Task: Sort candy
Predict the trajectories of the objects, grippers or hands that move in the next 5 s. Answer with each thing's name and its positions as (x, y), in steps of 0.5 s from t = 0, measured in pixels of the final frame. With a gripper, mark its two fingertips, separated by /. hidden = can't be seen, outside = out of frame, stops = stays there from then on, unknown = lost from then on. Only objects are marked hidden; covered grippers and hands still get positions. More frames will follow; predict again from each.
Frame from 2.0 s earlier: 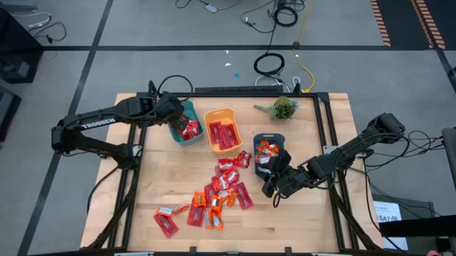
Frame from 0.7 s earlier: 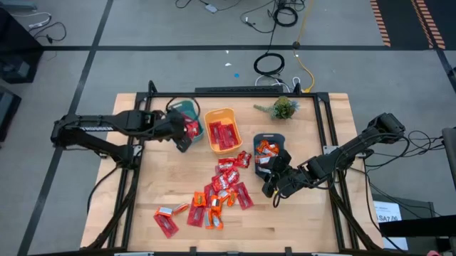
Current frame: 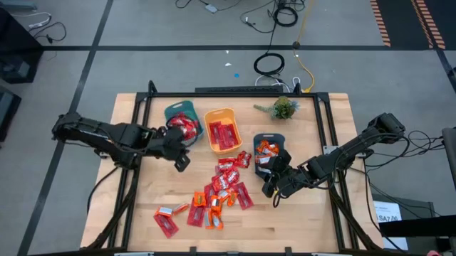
robot's left gripper: (186, 146)/(190, 150) (184, 163)/(187, 168) (180, 185)/(181, 191) (181, 196)/(183, 202) (183, 202)/(186, 209) (181, 202)/(183, 208) (179, 203)/(181, 208) (177, 204)/(177, 205) (184, 201)/(184, 201) (212, 184)/(212, 184) (245, 154)/(245, 154)

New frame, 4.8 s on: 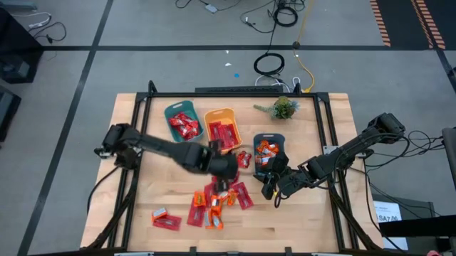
orange candy bar: hidden (257, 137) (269, 139) (269, 139) (268, 144) (267, 145) stops
robot's left gripper: (229, 163)/(229, 164) (259, 134)/(259, 135) (269, 137)/(270, 137) (269, 136)/(269, 136) (269, 136)/(270, 139) (269, 136)/(270, 140) (264, 135)/(266, 139) (245, 130)/(246, 134) (215, 147)/(216, 152) (185, 173)/(187, 177) (172, 187)/(174, 191)

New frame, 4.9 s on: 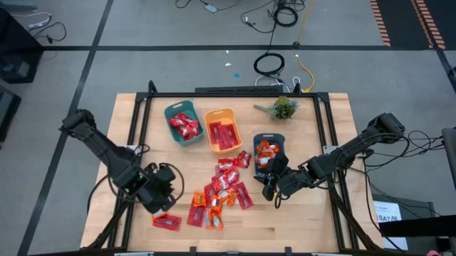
red licorice packet: (167, 222) (167, 222) (167, 222) (167, 222) hidden hidden hidden (169, 215) (181, 198) (200, 160) (214, 125)
robot's left gripper: (172, 184)/(175, 188) (173, 190)/(175, 195) (173, 187)/(176, 193) (180, 195)/(182, 204) (183, 211)/(184, 220) (178, 215)/(179, 223) (176, 214)/(176, 215) (179, 208)/(179, 208) (189, 189)/(189, 189) (209, 152)/(209, 152) (220, 114)/(220, 114)

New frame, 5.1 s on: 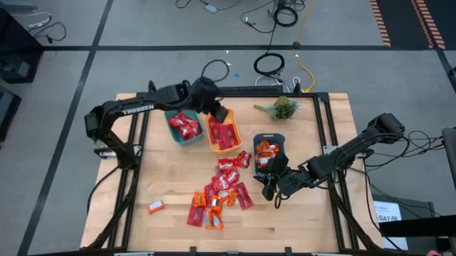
red licorice packet: (216, 118) (226, 114) (227, 127) stops
robot's left gripper: (222, 108)/(222, 108) (221, 103)/(223, 104) (218, 107)/(221, 108) (218, 108)/(221, 110) (222, 116)/(224, 119) (220, 125)/(222, 128) (215, 131)/(217, 134) (205, 150)/(206, 153) (201, 169)/(202, 173) (186, 181)/(187, 185) (176, 182)/(177, 185)

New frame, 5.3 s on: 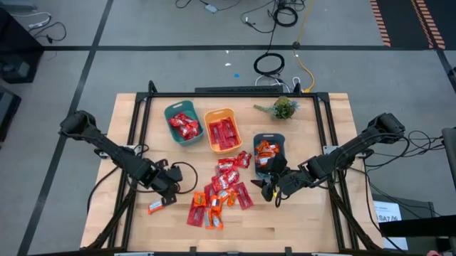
orange and white candy: (156, 207) (156, 207) hidden hidden hidden hidden (157, 209) (164, 206) (183, 188) (208, 162) (241, 146)
robot's left gripper: (175, 183)/(176, 186) (172, 187)/(173, 191) (165, 197)/(166, 200) (156, 204)/(158, 207) (156, 205)/(158, 208) (157, 206)/(157, 206) (155, 205)/(155, 205) (162, 201)/(162, 201) (179, 186)/(179, 186) (209, 159)/(209, 159) (242, 142)/(242, 142)

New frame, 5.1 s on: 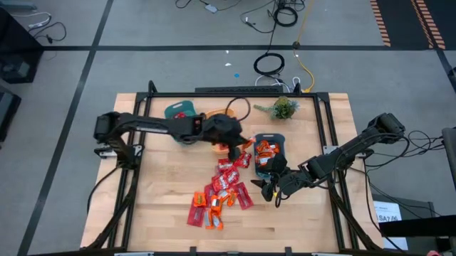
orange and white candy: (248, 144) (266, 139) (264, 146) (264, 147) (264, 148) (264, 148) (264, 148) (264, 148) hidden hidden hidden
robot's left gripper: (246, 140)/(246, 140) (263, 137)/(263, 138) (264, 137)/(264, 138) (262, 135)/(262, 136) (246, 138)/(246, 140) (232, 158)/(232, 159) (208, 162)/(208, 163) (197, 170)/(197, 171) (195, 171)/(195, 172) (193, 177)/(193, 178) (192, 179)/(192, 180)
robot's right gripper: (251, 180)/(256, 169) (251, 180)/(256, 169) (251, 180)/(256, 169) (251, 180)/(256, 169) (251, 180)/(256, 169) (251, 180)/(256, 169) (251, 180)/(256, 169) (251, 180)/(256, 169) (240, 165)/(245, 155) (238, 167)/(242, 158) (240, 160)/(244, 151)

